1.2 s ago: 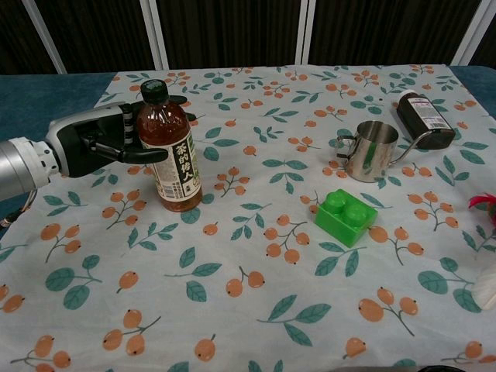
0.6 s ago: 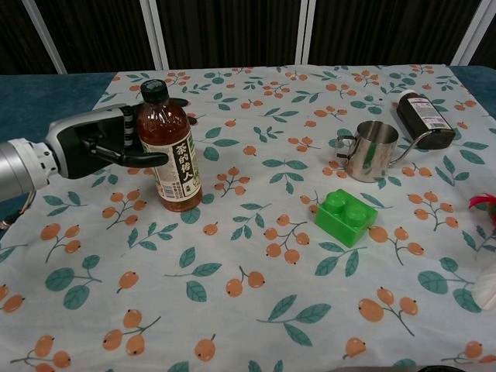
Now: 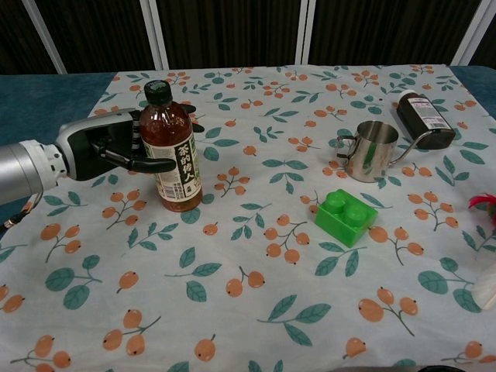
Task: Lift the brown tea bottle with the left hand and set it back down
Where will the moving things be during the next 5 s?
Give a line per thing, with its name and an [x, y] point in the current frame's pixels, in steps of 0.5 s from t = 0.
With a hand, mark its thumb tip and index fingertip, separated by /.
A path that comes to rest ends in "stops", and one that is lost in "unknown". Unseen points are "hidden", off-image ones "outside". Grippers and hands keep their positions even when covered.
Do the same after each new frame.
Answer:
brown tea bottle: [171, 151] [171, 150] [176, 124] [186, 76] [180, 63] [202, 47] [202, 40] [194, 86] [178, 111] [198, 58] [204, 71]
left robot hand: [174, 164]/[195, 109] [179, 154]/[193, 116] [184, 128]/[197, 93] [197, 93]/[211, 51] [191, 84]/[202, 28] [208, 37]/[223, 16] [188, 20]/[211, 13] [202, 105]/[222, 66] [180, 136]/[210, 92] [193, 35]/[223, 22] [205, 49]/[233, 36]

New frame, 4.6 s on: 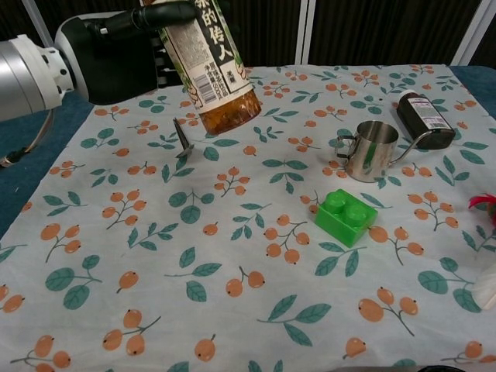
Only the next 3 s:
brown tea bottle: [201, 46] [205, 77] [207, 124] [206, 146] [203, 159] stops
left robot hand: [194, 11]/[225, 6] [208, 59]/[236, 43] [217, 132]/[238, 95] [216, 162]/[236, 112] [200, 183]/[217, 117] [142, 180]/[164, 98] [89, 171]/[121, 79]

